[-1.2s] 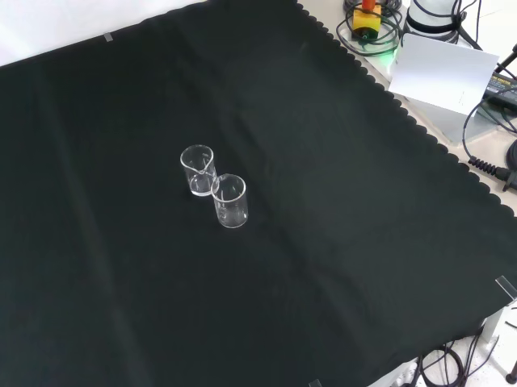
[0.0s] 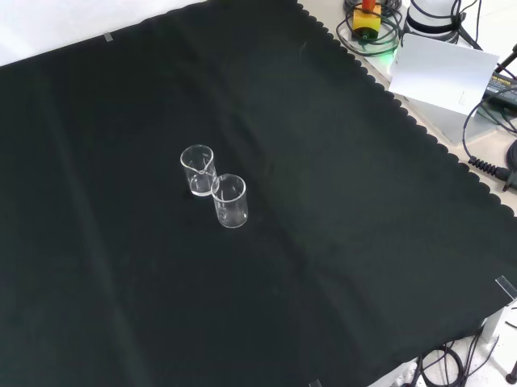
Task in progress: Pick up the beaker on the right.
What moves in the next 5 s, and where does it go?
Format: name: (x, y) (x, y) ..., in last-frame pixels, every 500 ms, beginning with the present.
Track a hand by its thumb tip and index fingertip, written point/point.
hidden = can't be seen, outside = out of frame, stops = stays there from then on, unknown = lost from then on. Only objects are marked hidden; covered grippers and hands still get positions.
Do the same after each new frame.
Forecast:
white and black robot hand: outside outside (244, 23)/(191, 10) (235, 50)/(179, 39) (226, 76)/(166, 68) (218, 108)/(161, 107) (220, 127)/(165, 130) (221, 139)/(165, 145) (222, 150)/(162, 159) (226, 153)/(166, 162) (229, 156)/(174, 162)

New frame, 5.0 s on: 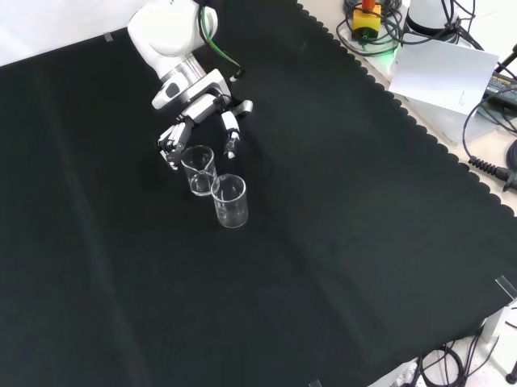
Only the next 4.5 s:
clear glass beaker: (200, 170) (200, 170) (200, 170) (200, 170) (200, 170) (200, 170) (202, 170) (201, 163) (199, 152) (200, 143)
white and black robot hand: (229, 156)/(174, 162) (225, 160)/(172, 163) (223, 164)/(170, 165) (222, 166)/(171, 167) (221, 167)/(171, 169) (221, 167)/(174, 170) (223, 170)/(182, 173) (223, 164)/(183, 167) (221, 152)/(179, 155) (224, 142)/(179, 148)

